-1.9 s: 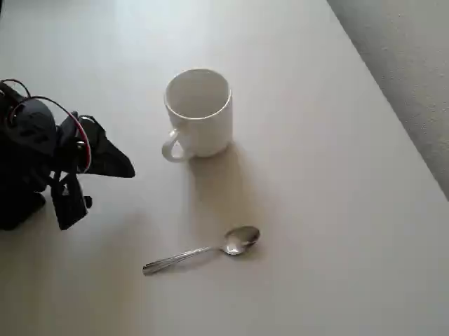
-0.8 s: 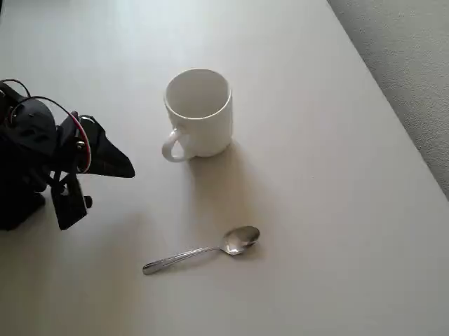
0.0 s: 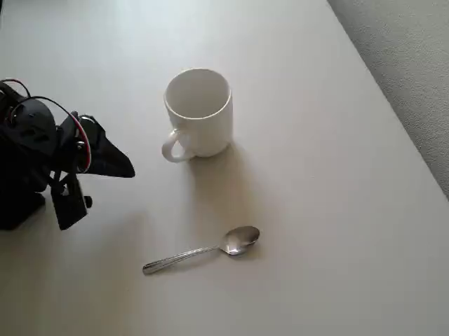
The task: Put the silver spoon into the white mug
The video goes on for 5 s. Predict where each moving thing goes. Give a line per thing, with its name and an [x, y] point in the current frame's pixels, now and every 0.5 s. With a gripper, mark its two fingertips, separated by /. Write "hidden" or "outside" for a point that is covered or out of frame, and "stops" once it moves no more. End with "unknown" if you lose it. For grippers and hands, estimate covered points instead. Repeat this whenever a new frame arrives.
silver spoon: [203, 250] [203, 250] [203, 250] [203, 250] [203, 250] [203, 250] [203, 250] [203, 250] [203, 250] [202, 222] [200, 194]
black robot gripper: [133, 176]/[133, 172] [133, 176]/[133, 172] [133, 175]/[134, 171] [154, 169]/[165, 166] [174, 172]/[191, 167] [189, 211]/[202, 199] [205, 250]/[212, 230] [214, 272]/[219, 247] [214, 271]/[220, 243] [213, 238]/[219, 218] [213, 204]/[218, 194]

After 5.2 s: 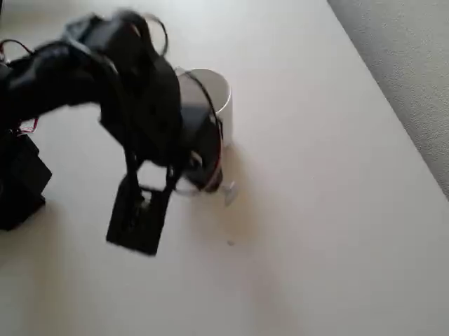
silver spoon: [199, 183] [186, 107] [164, 64] [167, 78] [189, 111] [197, 125] stops
black robot gripper: [213, 191]/[218, 184] [199, 116]/[203, 111] [176, 73]/[180, 69] [168, 75]/[181, 66] [173, 88]/[201, 72] [136, 54]/[151, 38] [106, 94]/[108, 92] [116, 143]/[118, 140] [118, 171]/[120, 168] stops

